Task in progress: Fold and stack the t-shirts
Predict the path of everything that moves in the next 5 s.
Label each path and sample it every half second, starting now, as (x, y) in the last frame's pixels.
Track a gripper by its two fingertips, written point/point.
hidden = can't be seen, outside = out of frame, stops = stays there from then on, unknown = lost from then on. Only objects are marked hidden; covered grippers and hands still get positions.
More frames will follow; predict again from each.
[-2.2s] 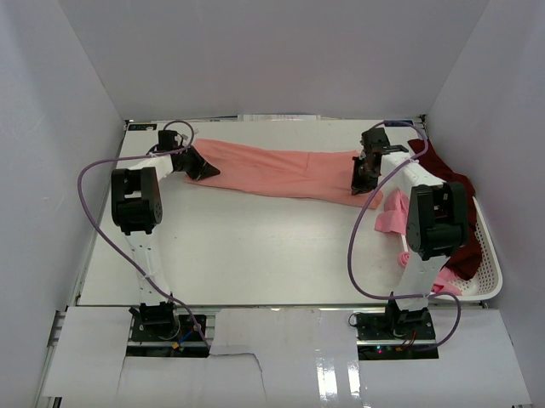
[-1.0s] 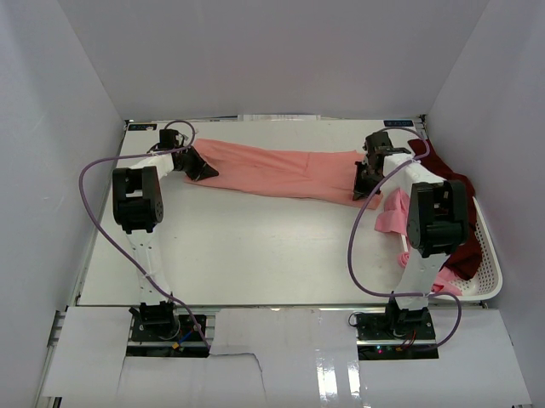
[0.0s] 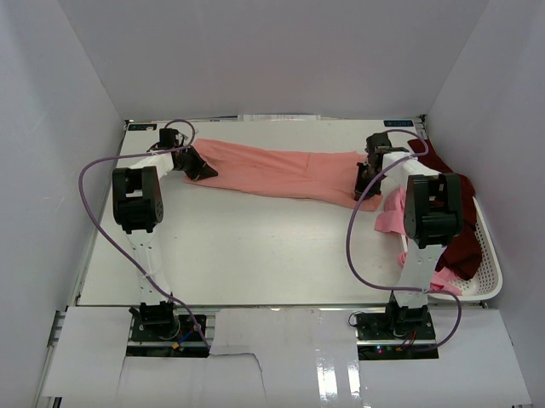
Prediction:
salmon pink t-shirt: (284, 173) (281, 173) (274, 184) (264, 200) (263, 212) (267, 215) (267, 215) (267, 215) (267, 215) (267, 214) (268, 209)
robot's left gripper: (216, 174)/(216, 174) (213, 185)/(213, 185) (216, 225)/(216, 225) (239, 264)/(239, 264) (266, 293)/(266, 293) (287, 290)/(287, 290) (295, 245)/(295, 245) (259, 176)/(259, 176) (259, 170)/(259, 170) (257, 175)/(257, 175) (256, 164)/(256, 164)
robot's right gripper: (357, 200)/(357, 200) (356, 189)/(356, 189) (347, 170)/(347, 170) (329, 155)/(329, 155) (299, 151)/(299, 151) (298, 142)/(298, 142) (310, 137)/(310, 137) (300, 170)/(300, 170) (293, 191)/(293, 191) (291, 195)/(291, 195) (294, 183)/(294, 183)

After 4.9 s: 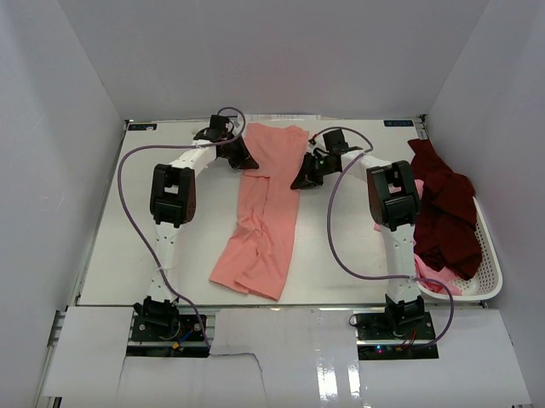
salmon pink t-shirt: (267, 210) (272, 204) stops
robot's left gripper: (257, 166)/(257, 166) (255, 162)/(255, 162) (251, 150)/(251, 150) (250, 146)/(250, 146) (252, 156)/(252, 156) (253, 158)/(253, 158) (252, 158)/(252, 158) (252, 158)/(252, 158) stops
robot's right gripper: (292, 187)/(292, 187) (298, 173)/(298, 173) (297, 178)/(301, 181) (273, 220)/(277, 220) (265, 248)/(268, 248) (260, 263)/(260, 263) (257, 264)/(257, 264) (246, 262)/(246, 262) (252, 275)/(252, 275) (253, 292)/(253, 292) (234, 270)/(237, 267)

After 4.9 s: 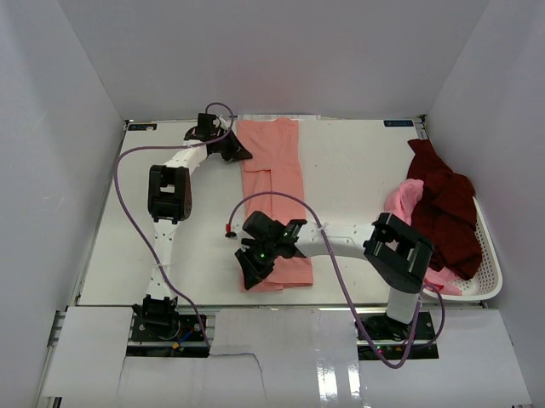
robot's left gripper: (251, 156)/(251, 156) (234, 153)/(234, 153) (223, 244)/(233, 232) (226, 265)/(235, 252) (230, 268)/(239, 255) (235, 275)/(244, 263) (239, 285)/(248, 274) (246, 290)/(254, 280) (251, 287)/(251, 287) (253, 290)/(253, 290) (254, 284)/(254, 284)
robot's right gripper: (246, 286)/(246, 286) (272, 221)/(283, 216) (304, 258)/(322, 259) (302, 274)/(314, 280) (305, 281)/(309, 283) (308, 283)/(308, 283) (308, 282)/(308, 282) (308, 281)/(308, 281) (309, 281)/(309, 281) (311, 281)/(311, 281) (307, 272)/(307, 272)

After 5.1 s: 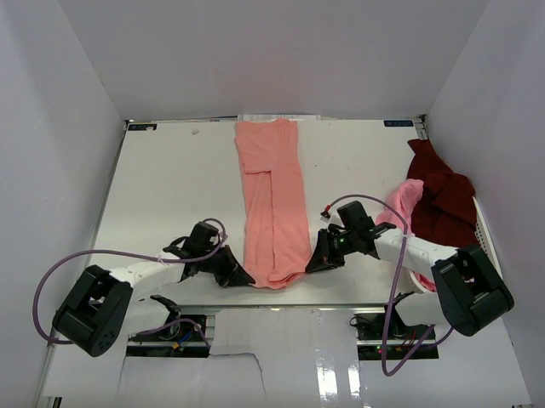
salmon pink t-shirt: (274, 203) (273, 189) (272, 182) (271, 176) (271, 173) (270, 171) (270, 169) (269, 165) (268, 163) stops
robot's left gripper: (254, 282)/(254, 282) (249, 249)/(249, 249) (251, 221)/(251, 221) (248, 193)/(248, 193) (250, 177)/(250, 177) (251, 173)/(251, 173) (252, 171)/(252, 171) (252, 163)/(252, 163) (251, 168)/(251, 168) (251, 163)/(251, 163) (248, 159)/(251, 155)
robot's right gripper: (306, 270)/(306, 270) (304, 248)/(304, 248) (303, 221)/(303, 221) (298, 192)/(298, 192) (298, 179)/(298, 179) (295, 174)/(295, 174) (293, 168)/(293, 168) (291, 165)/(291, 165) (291, 167)/(291, 167) (291, 159)/(291, 159) (287, 151)/(292, 154)

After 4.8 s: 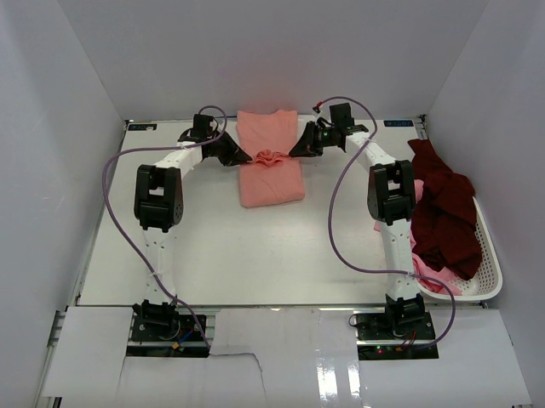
robot's left gripper: (250, 159)/(251, 159) (243, 153)/(248, 146) (247, 159)/(252, 153) (279, 170)/(284, 166) (281, 170)/(286, 165) (281, 172)/(286, 167) (281, 173)/(285, 168) (280, 173)/(285, 168) stops
robot's right gripper: (290, 154)/(290, 154) (285, 149)/(291, 152) (292, 164)/(298, 167) (296, 183)/(306, 186) (295, 189)/(304, 193) (291, 191)/(298, 196) (294, 202)/(297, 204) (294, 202)/(299, 206) (301, 194)/(309, 197) (274, 194)/(274, 194) (265, 193)/(265, 193)

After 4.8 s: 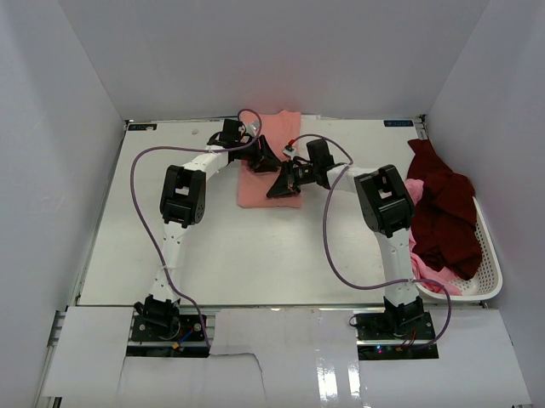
salmon pink t-shirt: (270, 160) (265, 169) (261, 179) (262, 193) (265, 201) stops
robot's left gripper: (277, 169)/(282, 164) (277, 172)/(282, 168) (272, 185)/(277, 181) (274, 210)/(280, 207) (277, 216)/(283, 213) (282, 189)/(289, 186) (263, 182)/(272, 179) (229, 231)/(249, 218) (230, 233)/(249, 221) (235, 223)/(251, 214) (231, 212)/(238, 208)
robot's right gripper: (267, 195)/(267, 195) (267, 198)/(267, 198) (271, 211)/(271, 211) (272, 245)/(272, 245) (266, 251)/(266, 251) (263, 231)/(263, 231) (276, 224)/(285, 222) (288, 212)/(305, 211) (287, 203)/(303, 203) (289, 198)/(295, 198) (294, 200)/(294, 200)

